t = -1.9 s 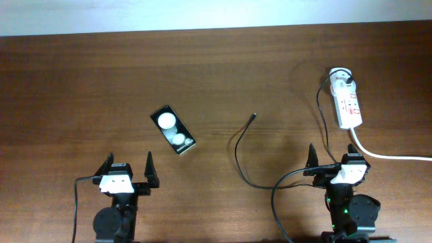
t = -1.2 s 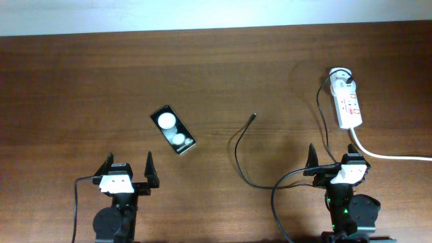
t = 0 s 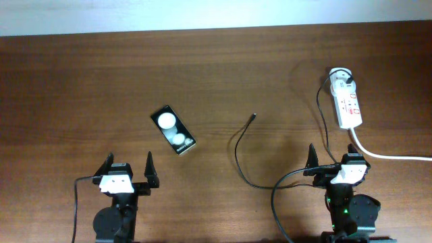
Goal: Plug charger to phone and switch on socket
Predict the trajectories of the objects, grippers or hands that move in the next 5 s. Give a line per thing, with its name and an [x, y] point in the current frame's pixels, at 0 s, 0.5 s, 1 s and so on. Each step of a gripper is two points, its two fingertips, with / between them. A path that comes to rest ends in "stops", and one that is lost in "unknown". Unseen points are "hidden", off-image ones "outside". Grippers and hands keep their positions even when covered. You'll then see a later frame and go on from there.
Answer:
robot's left gripper: [113, 155]/[149, 153] [117, 154]/[152, 154] [116, 143]/[154, 143] [133, 156]/[164, 139] [149, 131]/[176, 114] [163, 137]/[187, 120] [163, 140]/[187, 124] [164, 135]/[185, 128] [162, 134]/[191, 129] stops

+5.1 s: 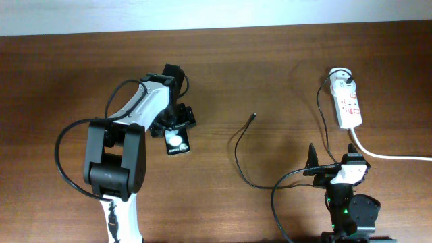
black smartphone: [173, 131] [173, 132] [138, 111] [171, 128] [200, 125] [196, 111] stops
robot's left gripper: [163, 136]/[189, 128] [165, 135]/[186, 130] [126, 117]/[155, 107] [157, 135]/[180, 125] [197, 127]/[207, 108] [191, 120]/[197, 99] stops
robot's right gripper: [312, 145]/[349, 145] [312, 145]/[349, 145] [312, 145]/[349, 145] [312, 145]/[349, 145] [312, 145]/[349, 145] [306, 146]/[340, 144] [269, 185]/[276, 170] [276, 142]/[291, 138] [193, 138]/[226, 127] [188, 119]/[205, 116] [195, 119]/[200, 118]

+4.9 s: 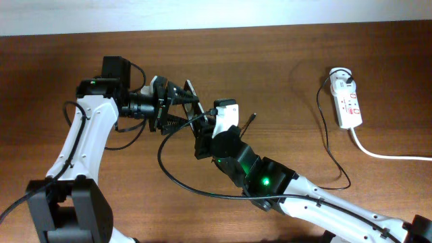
black smartphone: [196, 111] [205, 110] [212, 111] [211, 116] [200, 122] [199, 119] [198, 126] [196, 138] [198, 142] [207, 141] [207, 141]
robot's left gripper: [190, 120]/[197, 100] [190, 123]/[198, 94] [126, 145]/[152, 136] [149, 157]/[147, 135] [197, 132]/[191, 106] [195, 119]/[189, 103] [194, 118]/[193, 116] [195, 136]/[195, 136] [198, 141]/[198, 140] [205, 139]/[205, 138] [205, 139]/[206, 139]
robot's right gripper: [194, 119]/[201, 118] [198, 121]/[200, 120] [225, 113]/[226, 113] [223, 119]/[223, 119] [210, 125]/[210, 125] [208, 124]/[208, 124] [205, 124]/[205, 124] [231, 139]/[243, 159] [254, 132]/[277, 149] [244, 125]/[260, 133] [242, 122]/[252, 128]

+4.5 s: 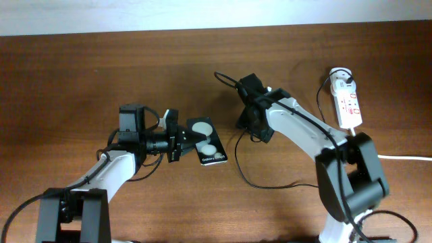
black smartphone: [207, 141] [207, 141] [207, 141] [207, 141] [207, 125] [209, 122] [210, 124] [211, 126] [209, 126] [205, 126] [205, 126]
black charger cable: [300, 145] [300, 145] [300, 145] [302, 146] [313, 151] [301, 161] [296, 162] [294, 163] stops
robot's left gripper: [205, 139]/[205, 138] [205, 139]/[206, 139] [205, 139]/[206, 139] [206, 139]/[206, 139] [205, 127]/[205, 127] [209, 121]/[209, 120] [209, 122]/[209, 122] [210, 124]/[210, 123] [204, 123]/[204, 123] stops
robot's right gripper: [244, 125]/[260, 133] [242, 122]/[252, 128] [244, 125]/[250, 128] [251, 132]/[251, 132] [268, 141]/[268, 141] [232, 183]/[232, 183] [224, 178]/[225, 178] [221, 182]/[221, 182] [214, 177]/[215, 177] stops

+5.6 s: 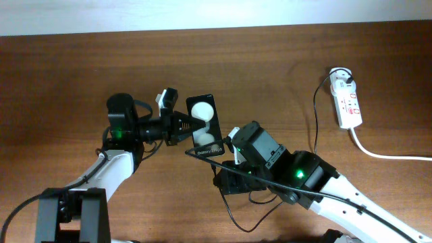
black smartphone: [205, 126] [205, 126] [204, 127] [201, 124] [202, 126] [205, 128] [210, 121] [215, 114] [218, 117] [215, 124] [213, 126]
robot's left gripper: [204, 125]/[204, 125] [204, 124]/[204, 124] [204, 127]/[204, 126] [201, 123]/[201, 123] [201, 124]/[201, 123] [204, 127]/[204, 127] [204, 121]/[204, 121] [235, 118]/[236, 118] [221, 114]/[221, 114] [212, 125]/[219, 121] [152, 136]/[179, 126]
robot's right gripper: [215, 182]/[216, 182] [215, 181]/[215, 181] [215, 180]/[215, 180] [213, 174]/[213, 174] [214, 173]/[214, 173] [213, 165]/[221, 163] [209, 170]/[210, 170] [289, 170]/[325, 161] [292, 166]/[331, 157] stops

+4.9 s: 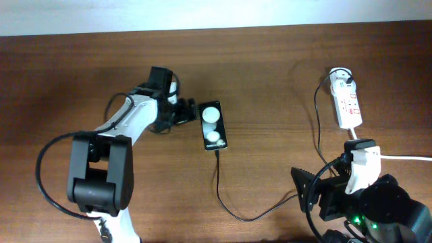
robot's left gripper: [174, 125]/[199, 116] [86, 161]/[128, 147] outside/[110, 236] outside outside outside outside outside outside [79, 171]/[115, 157] [101, 161]/[131, 149]
robot's right gripper: [293, 170]/[333, 162] [297, 146]/[310, 150] [378, 154]/[379, 155] [394, 140]/[394, 140] [367, 102]/[367, 102] [354, 92]/[354, 92] [341, 97]/[341, 97] [357, 90]/[357, 90] [353, 109]/[353, 109] outside [392, 168]/[423, 182]

